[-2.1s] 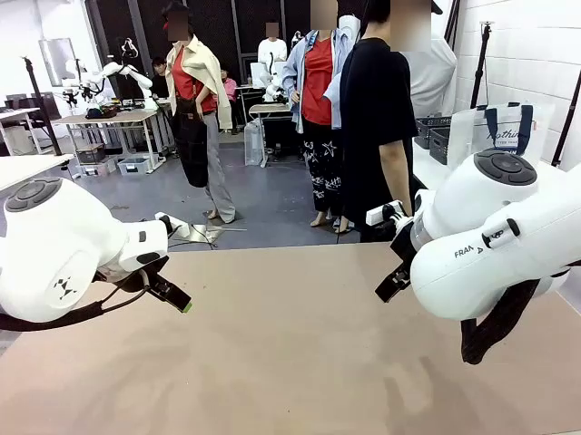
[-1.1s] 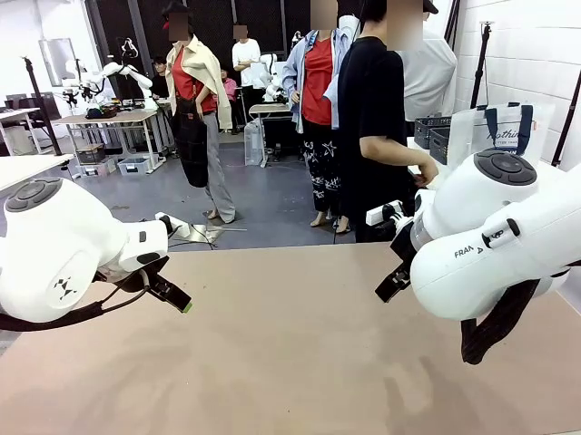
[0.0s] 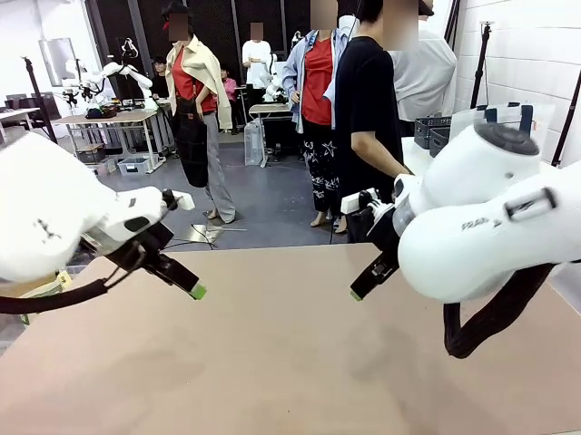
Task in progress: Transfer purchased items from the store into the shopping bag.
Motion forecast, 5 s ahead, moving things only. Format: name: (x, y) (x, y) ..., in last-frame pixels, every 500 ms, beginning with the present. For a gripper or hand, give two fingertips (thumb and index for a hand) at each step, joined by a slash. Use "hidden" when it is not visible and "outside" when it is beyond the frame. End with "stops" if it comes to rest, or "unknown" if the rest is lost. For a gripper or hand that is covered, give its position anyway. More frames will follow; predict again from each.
translucent white shopping bag with navy handles: (500, 140) (500, 140) hidden (500, 140) (500, 140) hidden hidden hidden (482, 124) (453, 116) (419, 142)
hand on the left: (418, 188)/(413, 198) (414, 185)/(409, 195) (422, 178)/(417, 188) (440, 160)/(446, 169) (436, 159)/(445, 168) (434, 157)/(444, 166) (433, 156)/(443, 166) (434, 155)/(444, 165) (441, 140)/(449, 150) (413, 132)/(420, 140) (372, 149)/(379, 157)
robot's left gripper: (201, 296)/(176, 282) (185, 269)/(166, 254) (190, 262)/(171, 245) (209, 284)/(188, 267) (217, 293)/(196, 276) (220, 293)/(199, 277) (219, 294)/(197, 279) stops
robot's right gripper: (383, 273)/(354, 296) (405, 247)/(380, 273) (419, 234)/(396, 260) (403, 251)/(380, 275) (382, 255)/(361, 277) (373, 268)/(352, 288) (370, 271)/(349, 290) stops

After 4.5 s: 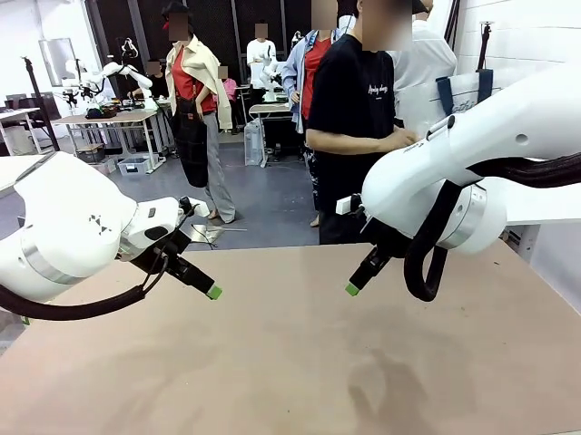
translucent white shopping bag with navy handles: (453, 116) (419, 142) (363, 181) (313, 222) (299, 250) (297, 256) stops
hand on the left: (413, 132)/(420, 140) (372, 149)/(379, 157) (334, 173)/(337, 186) (299, 204)/(301, 223) (281, 226)/(283, 247) (278, 221)/(280, 241) (287, 200)/(290, 218) (291, 204)/(296, 220) (325, 214)/(330, 228) (368, 201)/(369, 214) (407, 171)/(413, 181)
hand on the right: outside outside outside (346, 235)/(346, 253) (333, 243)/(340, 273) (330, 223)/(344, 264) outside outside outside outside outside

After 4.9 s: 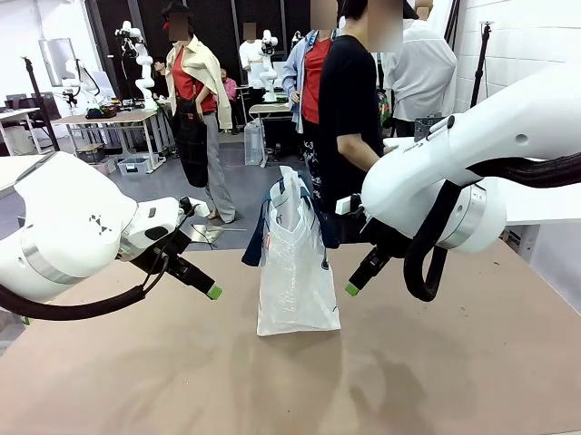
dark gray plastic basket: hidden hidden hidden (470, 144) (467, 135) (454, 131) (451, 142) (455, 158) (445, 183) (434, 208) (437, 231)
brown spiral notebook: hidden hidden hidden hidden (468, 136) (456, 134) (449, 145) (451, 162) (438, 186) (426, 210) (426, 230)
small red and gold roll: hidden hidden hidden hidden hidden hidden hidden hidden hidden (453, 234) (458, 247)
hand on the left: (401, 174)/(407, 185) (424, 160)/(433, 169) outside (461, 139)/(470, 154) (459, 132)/(467, 147) (443, 128)/(452, 141) (429, 137)/(439, 151) (421, 148)/(431, 165) (403, 161)/(411, 181) (386, 174)/(390, 197) (386, 187)/(387, 213)
hand on the right: outside outside outside outside outside outside (417, 125)/(426, 132) (415, 134)/(420, 143) (409, 151)/(415, 162) (404, 168)/(410, 182) (412, 183)/(419, 198)
robot's left gripper: (217, 296)/(195, 281) (217, 296)/(195, 281) (231, 276)/(207, 267) (252, 212)/(222, 213) (263, 190)/(232, 196) (279, 188)/(244, 200) (286, 201)/(250, 214) (280, 208)/(244, 221) (281, 209)/(246, 222) (275, 219)/(255, 226) (254, 223)/(252, 224)
robot's right gripper: (368, 272)/(348, 292) (368, 272)/(348, 292) (382, 248)/(357, 260) (371, 183)/(340, 188) (359, 165)/(328, 170) (340, 178)/(306, 180) (327, 180)/(291, 181) (324, 198)/(288, 200) (324, 199)/(289, 201) (319, 205)/(302, 206) (319, 206)/(318, 206)

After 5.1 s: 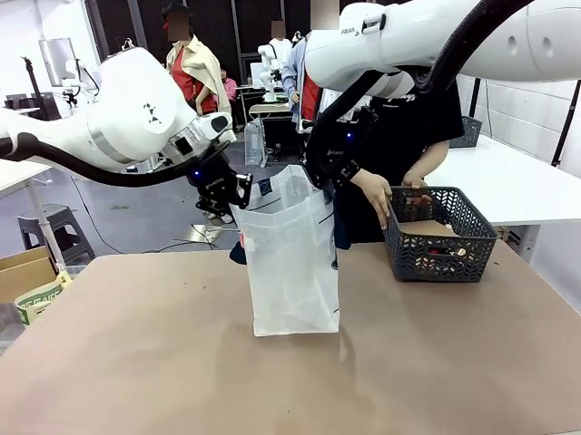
dark gray plastic basket: (439, 235) (443, 250) (452, 252) (455, 270) stops
brown spiral notebook: (428, 234) (428, 248) (439, 249) (438, 267) (438, 267) (434, 228) (408, 199) (389, 173) (381, 165) (377, 165) (373, 165)
small red and gold roll: (460, 252) (464, 270) (480, 271) (482, 295) (482, 295) (482, 295) (482, 295) (479, 288) (462, 259) (442, 257) (429, 260)
yellow and black utility knife: hidden hidden hidden hidden hidden (449, 277) (449, 277) (444, 271) (442, 266) (447, 268) (455, 272)
white marker pen: (450, 232) (457, 248) (468, 256) (466, 267) stops
hand on the left: (389, 189)/(389, 216) (390, 203)/(389, 234) (394, 205)/(395, 232) (393, 222)/(393, 253) (393, 223)/(393, 254) (418, 184)/(407, 217) (392, 189)/(395, 213) (369, 169)/(373, 186) (361, 161)/(365, 176) (359, 162)/(362, 176) (355, 162)/(358, 175)
hand on the right: (416, 186)/(422, 201) (416, 198)/(423, 215) (415, 198)/(421, 214) (418, 212)/(427, 227) (430, 234)/(458, 250) (444, 199)/(459, 206) (413, 186)/(420, 198) (436, 251)/(457, 257) (448, 253)/(464, 262) (439, 252)/(452, 265) (418, 258)/(438, 278)
robot's left gripper: (249, 223)/(248, 224) (228, 225)/(228, 225) (222, 233)/(221, 233) (224, 227)/(224, 227) (225, 227)/(224, 227) (225, 227)/(224, 227) (225, 227)/(224, 227) (225, 227)/(224, 227) (225, 227)/(224, 227) (229, 209)/(228, 209) (230, 217)/(230, 217)
robot's right gripper: (321, 206)/(321, 206) (337, 208)/(337, 208) (349, 204)/(348, 204) (353, 211)/(353, 211) stops

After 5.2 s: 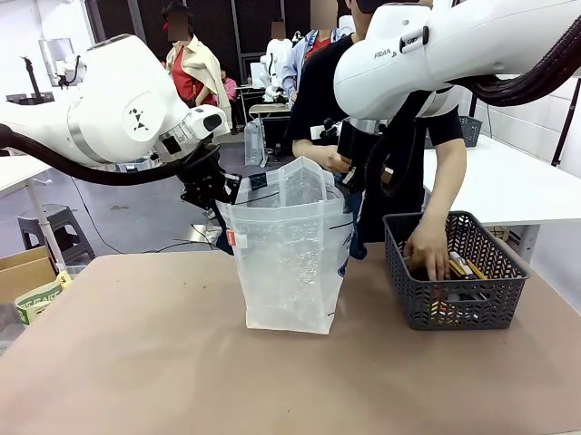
brown spiral notebook: (372, 165) (366, 162) (327, 147) (281, 146) (282, 164) (285, 195) (290, 245) (292, 279) (292, 289) stops
small red and gold roll: (425, 256) (428, 242) (438, 205) hidden hidden hidden hidden hidden (291, 125) (295, 197) (298, 269)
small black stationery item: (423, 274) (423, 258) (429, 224) hidden hidden hidden hidden hidden (286, 158) (292, 219) (299, 280)
hand on the left: (354, 161)/(356, 175) (348, 158)/(350, 171) (313, 135)/(309, 146) (270, 119)/(251, 130) (264, 133)/(251, 148) (263, 154)/(255, 169) (265, 185)/(265, 195) (264, 183)/(263, 191) (256, 131)/(243, 141) (292, 144)/(285, 154) (329, 157)/(326, 167)
hand on the right: (409, 256)/(431, 279) (413, 247)/(434, 266) (415, 193)/(418, 217) (386, 162)/(382, 180) (385, 163)/(379, 180) (383, 165)/(377, 181) (381, 166)/(376, 182) (356, 154)/(351, 177) (296, 122)/(290, 163) (349, 168)/(356, 196) (403, 214)/(421, 229)
robot's left gripper: (233, 219)/(232, 219) (234, 224)/(234, 224) (236, 226)/(236, 226) (238, 225)/(238, 226) (240, 224)/(240, 224) stops

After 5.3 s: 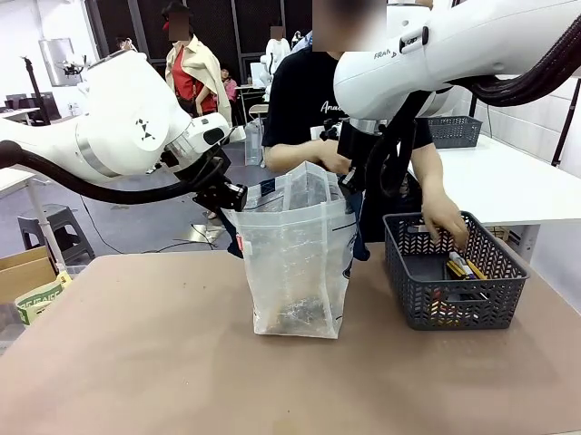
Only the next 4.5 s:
yellow and black utility knife: (458, 273) (458, 273) (457, 271) (455, 267) (450, 247) (438, 179) hidden hidden (310, 279) (302, 309)
white marker pen: (462, 266) hidden hidden hidden (437, 241) (432, 177) hidden hidden (310, 281) (304, 308)
yellow pencil: (478, 272) (476, 272) (473, 271) (471, 269) (463, 251) (443, 180) hidden hidden (313, 277) (307, 304)
hand on the left: (350, 164)/(350, 175) (417, 238)/(422, 250) (438, 264)/(442, 277) (430, 257)/(429, 272) (407, 231)/(404, 246) (332, 151)/(334, 163) (300, 163)/(294, 177) (309, 145)/(302, 158) (317, 127)/(311, 139) (340, 150)/(342, 162)
hand on the right: (435, 241)/(460, 248) (444, 259)/(468, 268) (448, 266)/(471, 275) (449, 267)/(470, 273) (445, 250)/(464, 256) (409, 169)/(419, 178) (329, 119)/(332, 133) (310, 153)/(320, 165) (291, 187)/(307, 197) (333, 145)/(331, 160)

